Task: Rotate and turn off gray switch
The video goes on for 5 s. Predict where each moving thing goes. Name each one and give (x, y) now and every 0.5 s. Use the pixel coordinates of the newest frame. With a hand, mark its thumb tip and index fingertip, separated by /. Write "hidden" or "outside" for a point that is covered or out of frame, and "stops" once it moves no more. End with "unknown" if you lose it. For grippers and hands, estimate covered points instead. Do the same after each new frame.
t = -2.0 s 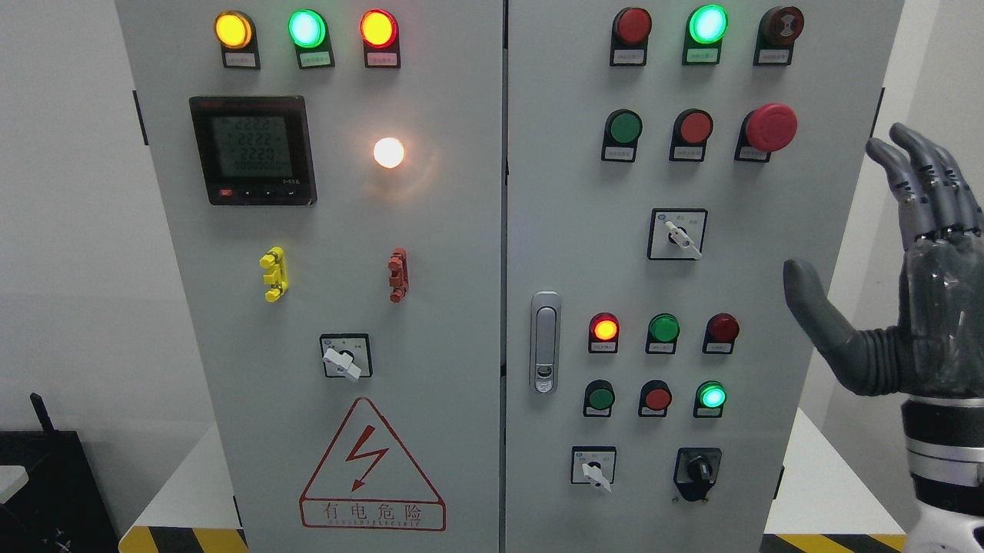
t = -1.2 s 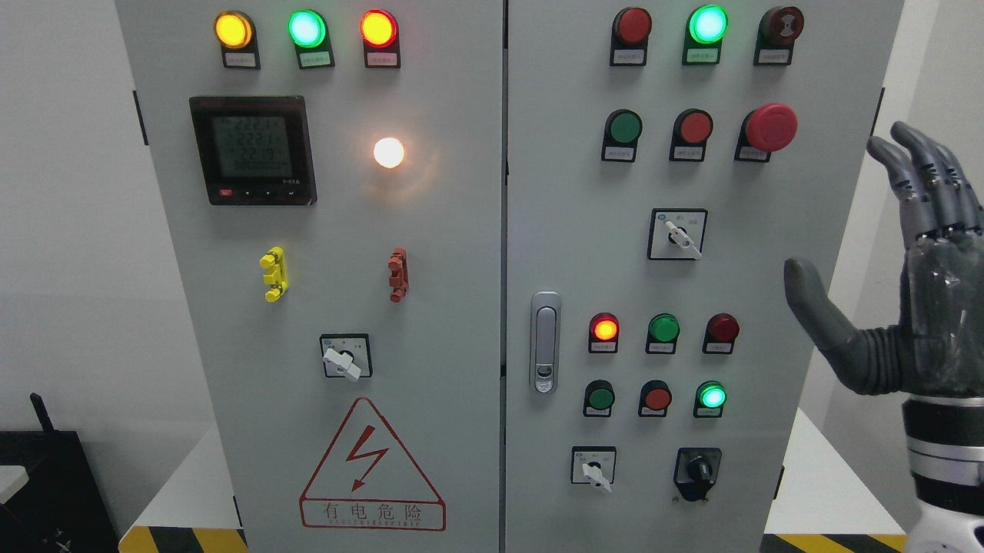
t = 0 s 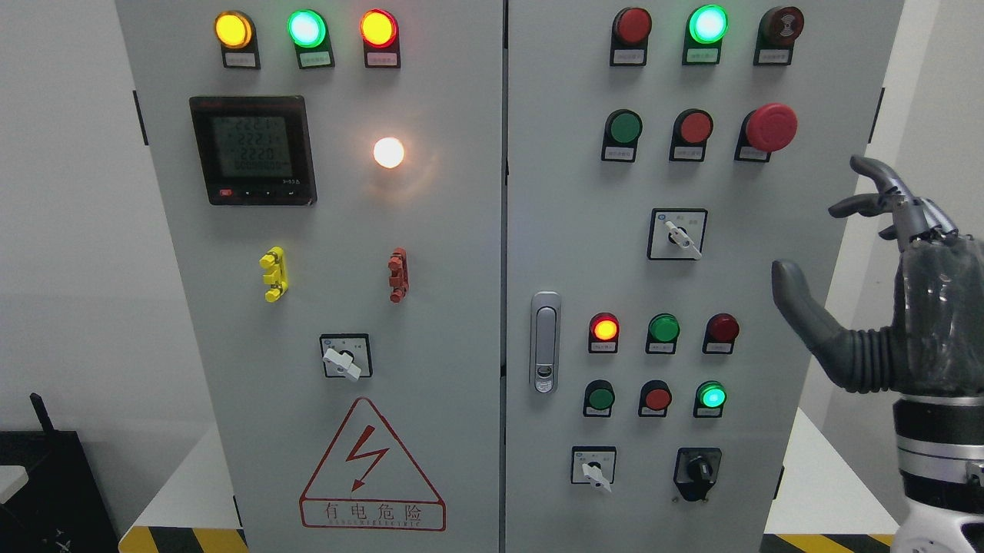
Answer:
gray five-fingered robot hand: (781, 264)/(853, 160) (767, 269)/(815, 201) (750, 266)/(792, 229) (729, 263)/(768, 245) (715, 256)/(753, 247) (697, 250)/(736, 245) (681, 249)/(719, 244) (675, 246)/(712, 244) (671, 243)/(708, 243) stops

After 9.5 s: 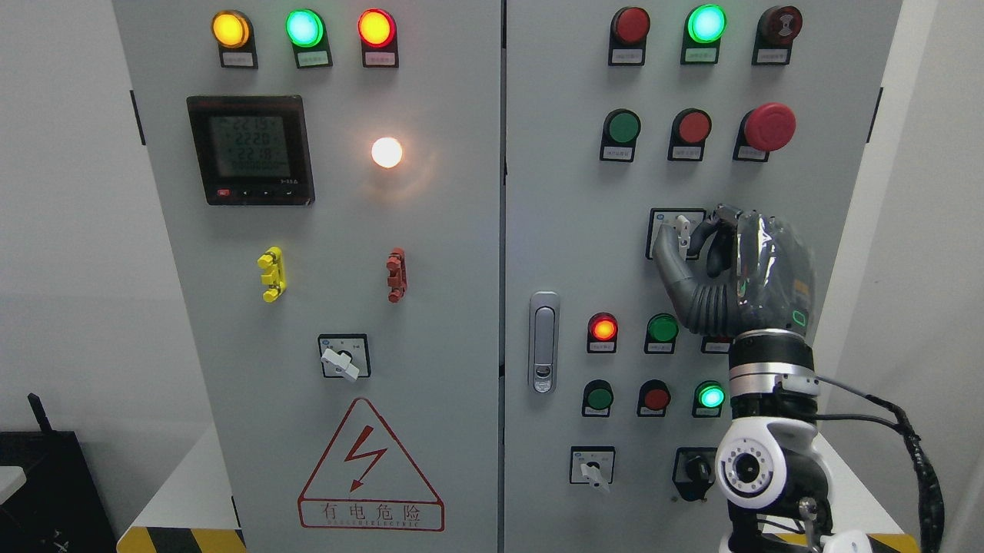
gray five-fingered robot hand: (666, 230)/(690, 252) (663, 231)/(690, 252) (660, 231)/(690, 252) (657, 232)/(690, 252) (658, 233)/(693, 252) (666, 235)/(701, 252) (676, 229)/(710, 251) (679, 229)/(714, 252) (672, 268)/(708, 258) (681, 326)/(722, 258) (701, 354)/(758, 253)

